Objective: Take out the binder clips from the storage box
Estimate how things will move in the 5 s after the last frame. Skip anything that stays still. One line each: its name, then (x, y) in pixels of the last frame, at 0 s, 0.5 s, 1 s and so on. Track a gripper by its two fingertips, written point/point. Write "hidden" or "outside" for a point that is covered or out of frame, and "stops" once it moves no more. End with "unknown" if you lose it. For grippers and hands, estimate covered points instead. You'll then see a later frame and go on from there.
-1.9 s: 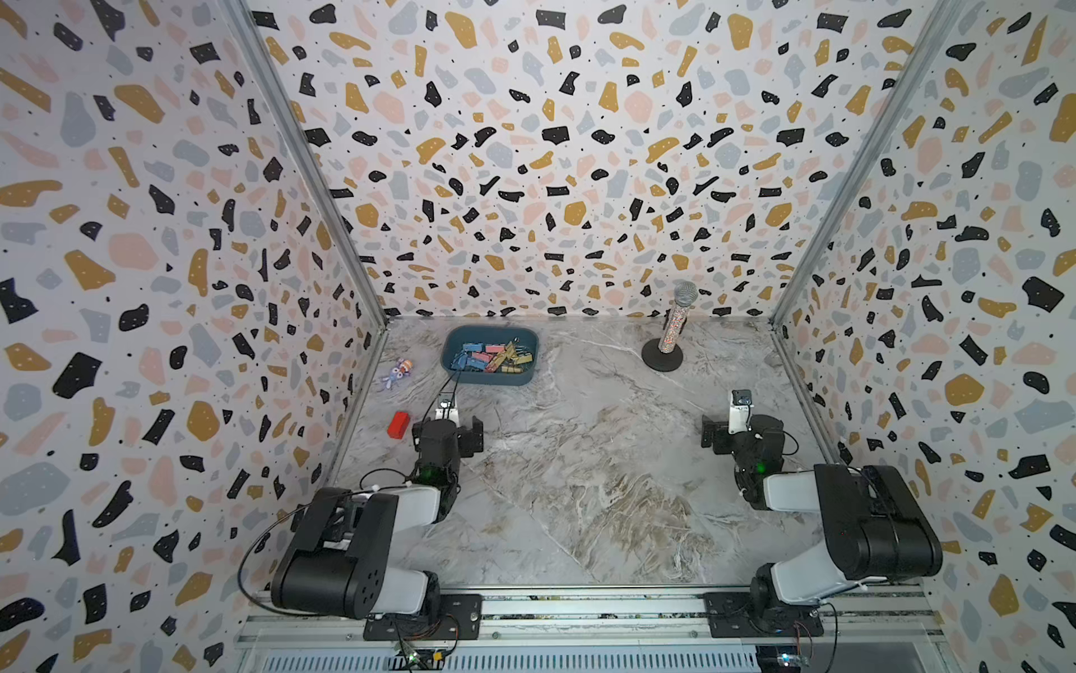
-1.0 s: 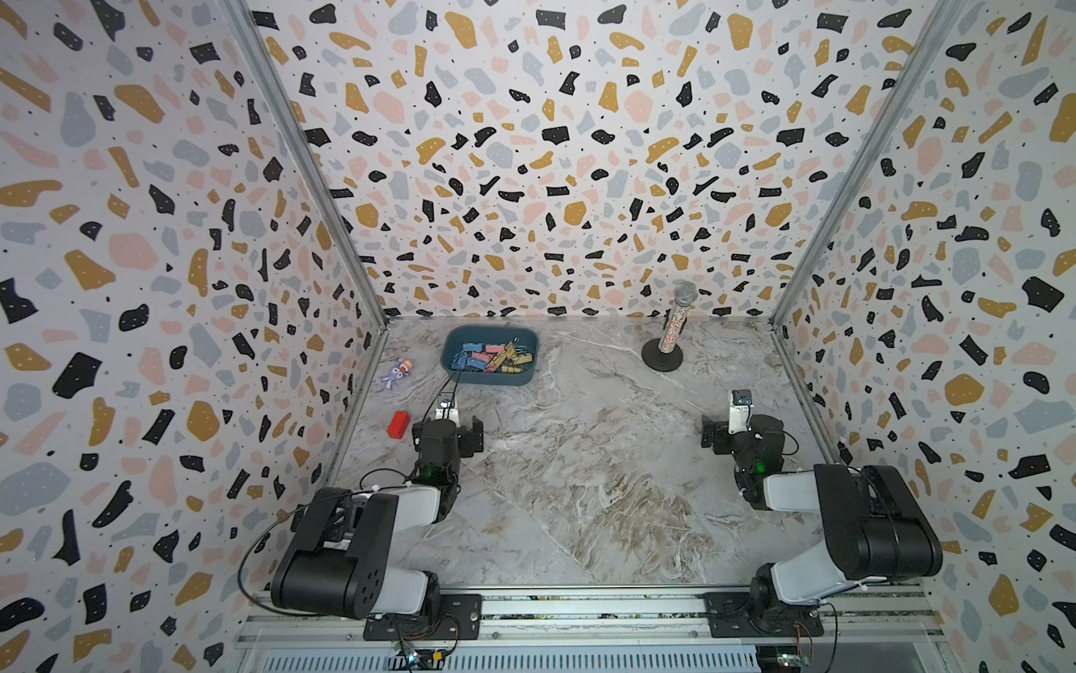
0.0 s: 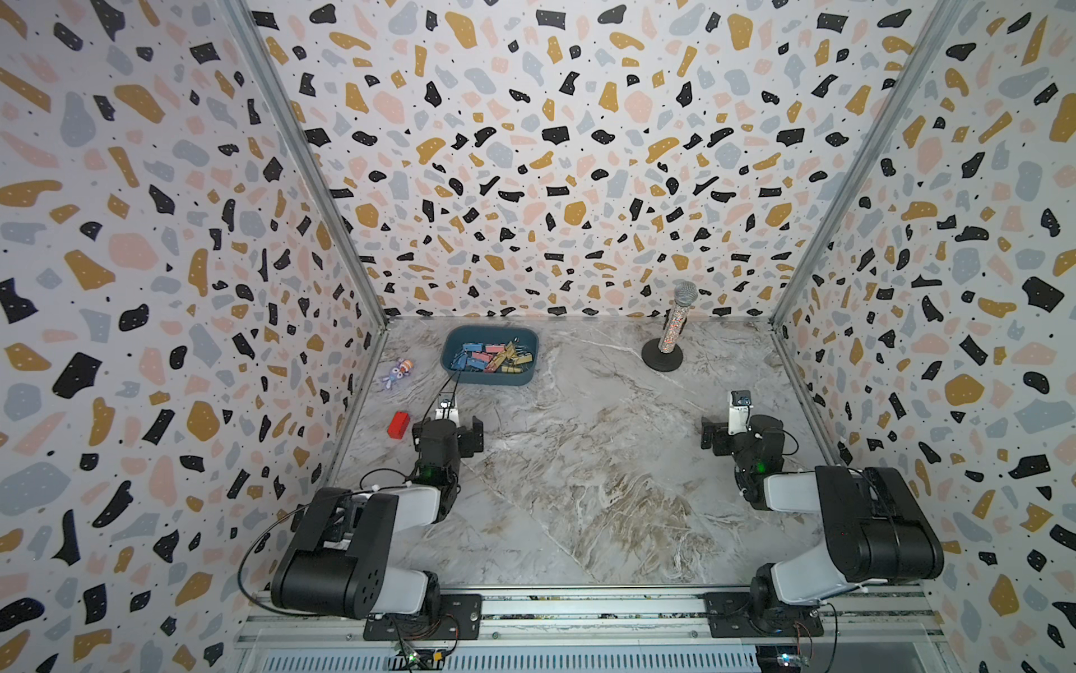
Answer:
robot's left gripper: (430, 420)/(473, 419) (425, 414)/(467, 412) (429, 389)/(466, 381) (450, 376)/(478, 362) (460, 391)/(482, 375) (467, 385)/(488, 368) (474, 384)/(494, 369) (479, 386)/(497, 372) (485, 388)/(501, 377) (495, 396)/(511, 385) (504, 398)/(518, 389)

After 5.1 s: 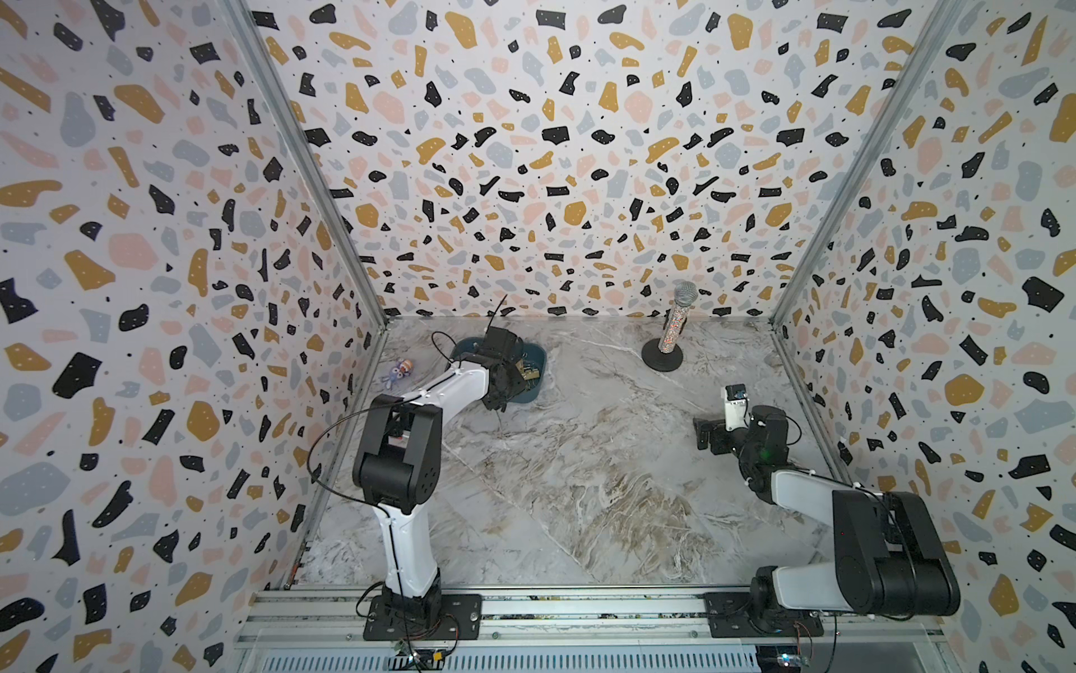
teal storage box: (501, 370) (521, 372) (535, 384) (544, 397) (550, 405) (554, 409) stops
robot's left gripper: (506, 398)/(520, 389) (525, 403)/(538, 396) (535, 416)/(548, 410) (545, 432)/(559, 427) (549, 443)/(562, 438) (552, 447)/(566, 443) (559, 451)/(572, 447) (562, 452)/(575, 448) (569, 452)/(582, 449) (526, 412)/(549, 406) (498, 405)/(520, 399)
robot's right gripper: (694, 420)/(731, 416) (694, 420)/(731, 416) (694, 420)/(731, 416) (692, 418)/(729, 414) (676, 410)/(709, 404) (632, 426)/(654, 422) (611, 416)/(626, 416) (603, 418)/(614, 419) (599, 412)/(610, 413) stops

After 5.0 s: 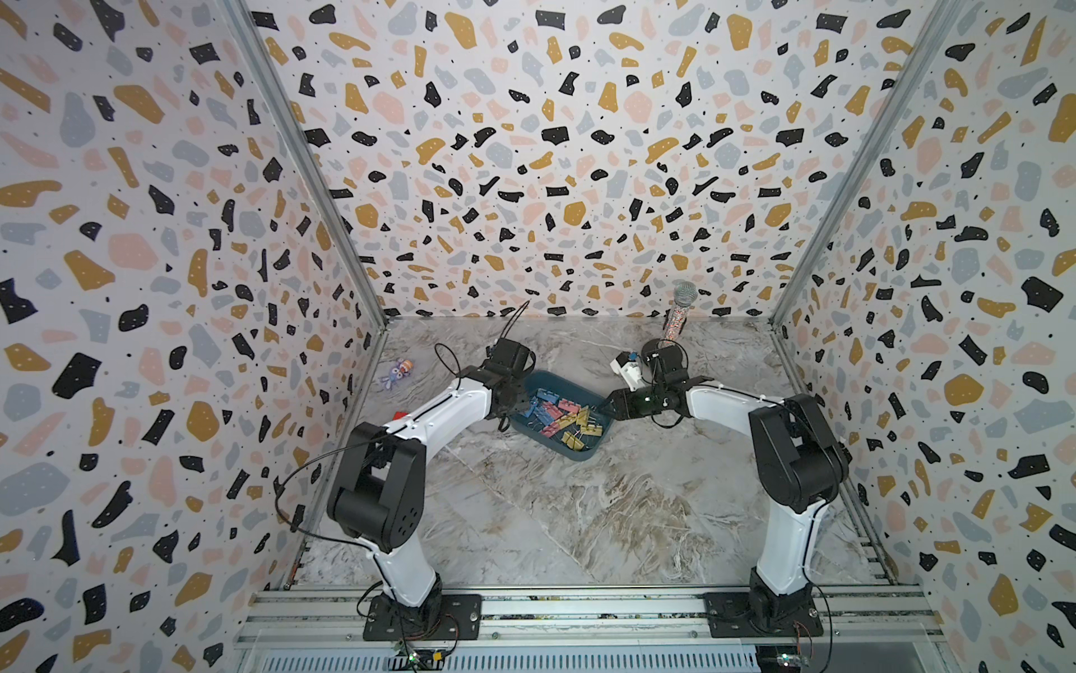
robot's left gripper: (498, 405)/(520, 399) (497, 415)/(514, 412) (496, 426)/(509, 424) (493, 444)/(506, 440) (491, 447)/(512, 442) (471, 425)/(504, 418) (467, 420)/(494, 412) (487, 417)/(507, 412) (494, 420)/(507, 417) stops
robot's right gripper: (597, 409)/(607, 409) (597, 409)/(606, 409) (595, 407)/(604, 406) (592, 405)/(601, 405) (592, 404)/(602, 404) (603, 390)/(616, 384) (567, 411)/(574, 399) (556, 428)/(560, 416) (549, 424)/(553, 410) stops

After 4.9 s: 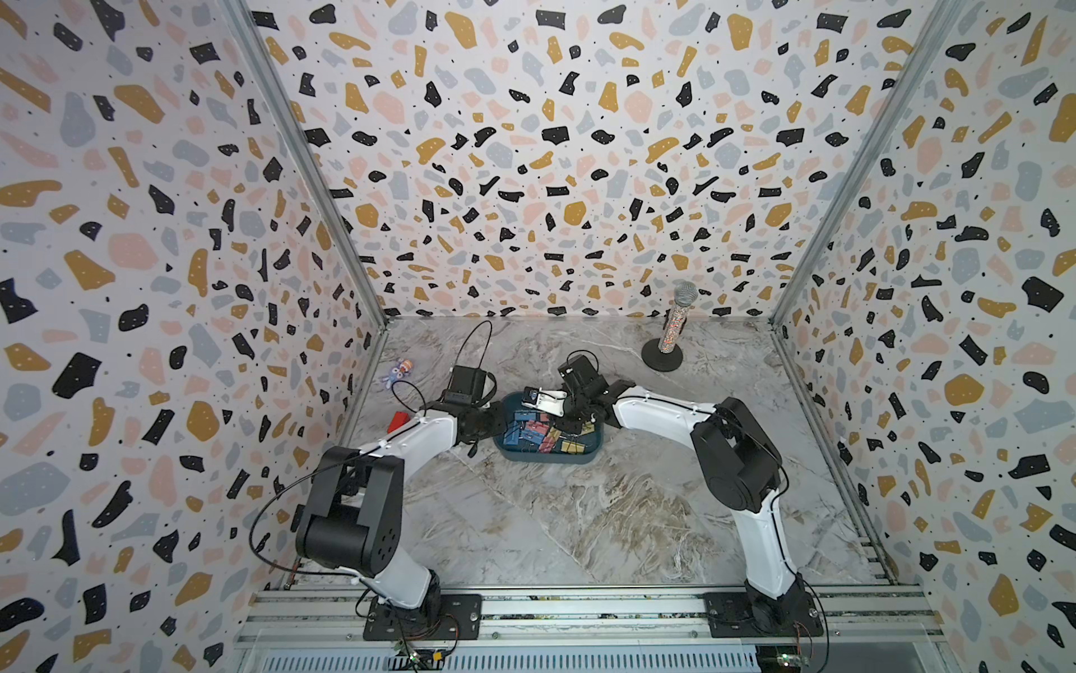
pink binder clip: (550, 416) (550, 416) (550, 415) (550, 410) (551, 408) (553, 408) (554, 400) (591, 386) (627, 379) (628, 391) (624, 399)
robot's right gripper: (546, 417)/(548, 409) (544, 412)/(544, 410) (544, 411)/(544, 410) (546, 401)/(546, 400) (547, 400)/(547, 399) (548, 400)/(548, 400) (547, 391)/(548, 391) (579, 382)/(579, 382) (625, 372)/(626, 372) (625, 389)/(625, 388) (622, 393)/(622, 392)

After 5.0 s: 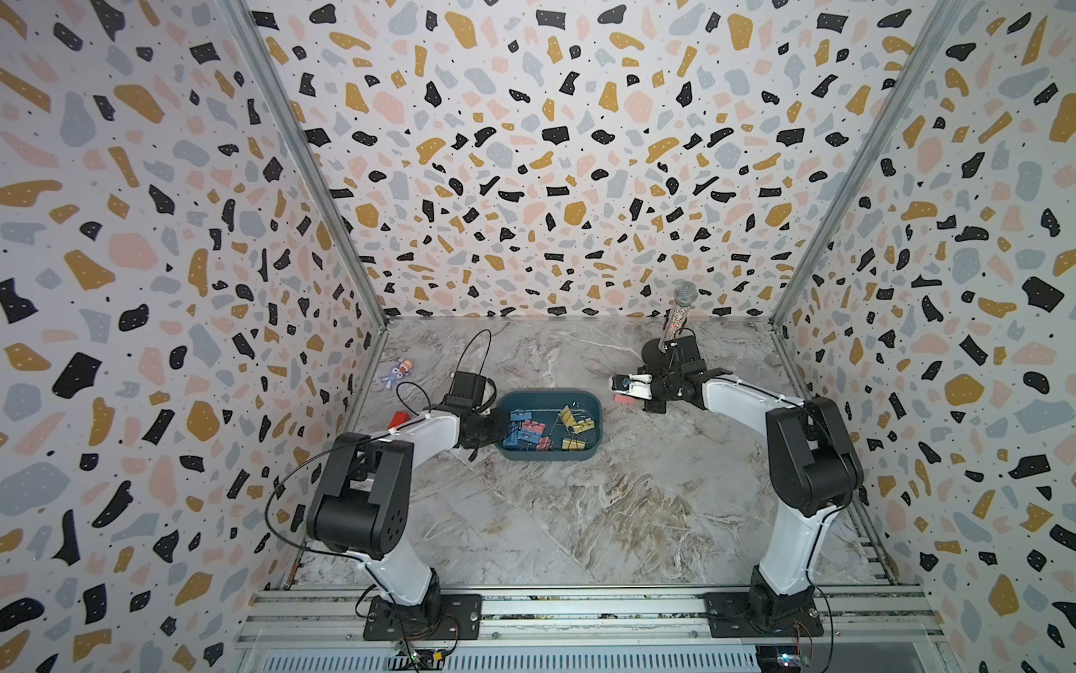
pink binder clip: (624, 399) (610, 404) (605, 397) (605, 385) (607, 384) (607, 384) (607, 384) hidden hidden hidden hidden
robot's left gripper: (498, 433)/(504, 431) (481, 437)/(488, 435) stops
robot's right gripper: (622, 393)/(622, 392) (609, 398)/(609, 397) (600, 392)/(600, 392) (601, 381)/(601, 381) (602, 383)/(604, 376) (602, 389)/(606, 374) (594, 386)/(598, 370) (561, 419)/(561, 405) (555, 431)/(555, 420) stops

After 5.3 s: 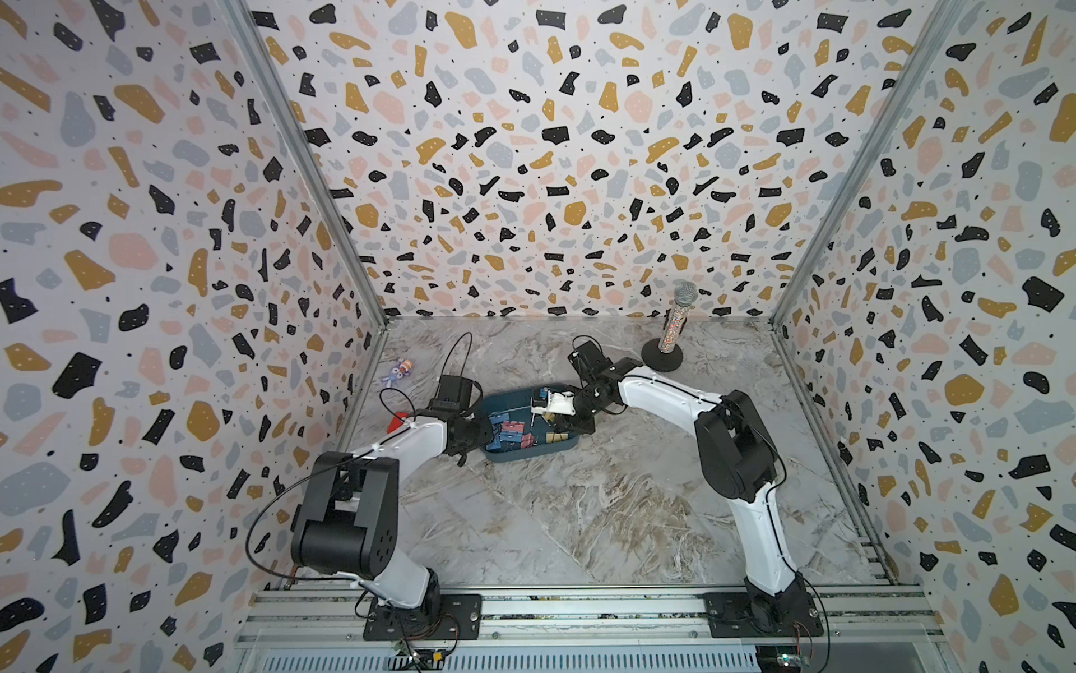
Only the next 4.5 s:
yellow binder clip: (557, 436) (557, 432) (553, 425) (557, 408) (570, 381) (599, 370) (628, 364) (638, 366) (633, 381) (631, 385)
robot's right gripper: (553, 431)/(553, 424) (552, 427)/(552, 427) (550, 425)/(550, 424) (548, 409)/(548, 408) (571, 372)/(571, 372) (601, 361)/(602, 361) (633, 354)/(633, 354) (645, 361)/(645, 361) (641, 373)/(641, 373) (640, 373)/(640, 374)

